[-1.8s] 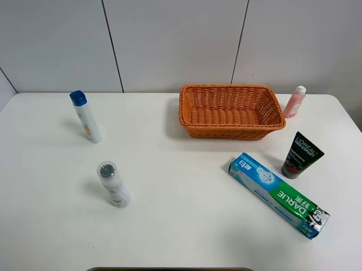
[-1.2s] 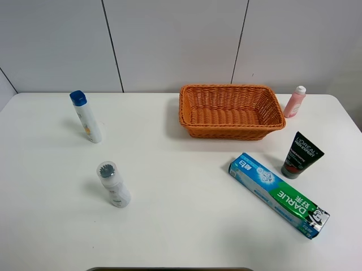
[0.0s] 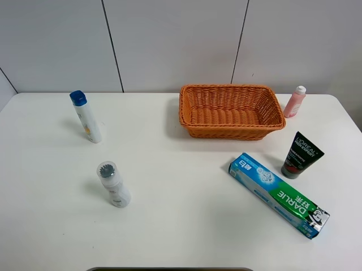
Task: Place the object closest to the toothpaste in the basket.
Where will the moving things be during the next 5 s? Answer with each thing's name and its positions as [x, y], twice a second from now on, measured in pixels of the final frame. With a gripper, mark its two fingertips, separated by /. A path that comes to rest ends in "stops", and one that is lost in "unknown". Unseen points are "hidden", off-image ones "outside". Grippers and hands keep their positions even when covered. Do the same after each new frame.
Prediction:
black robot gripper: outside outside outside [322, 143]/[325, 117] [301, 155]/[302, 131] [288, 164]/[287, 140] [282, 169]/[281, 146] [282, 168]/[280, 147] [282, 160]/[282, 149] [281, 156]/[283, 150] [282, 155]/[284, 149]

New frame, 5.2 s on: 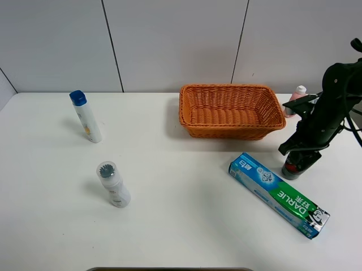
black L'Oreal face wash tube: [300, 157] [314, 134] [289, 94] [267, 81] [247, 84] [235, 104] [231, 112] stops
black robot gripper: [282, 154]/[284, 148] [298, 133]/[297, 126] [277, 102]/[276, 93] [256, 91]/[255, 82] [235, 93]/[232, 85] [223, 110]/[221, 102] [220, 116]/[218, 109] [219, 115]/[218, 106] [218, 114]/[217, 102] [217, 113]/[218, 97] [224, 88]/[226, 69]

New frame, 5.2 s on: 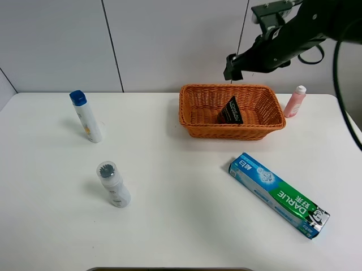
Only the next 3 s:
black robot gripper: [227, 78]/[230, 58] [257, 28]/[261, 10] outside outside outside outside outside

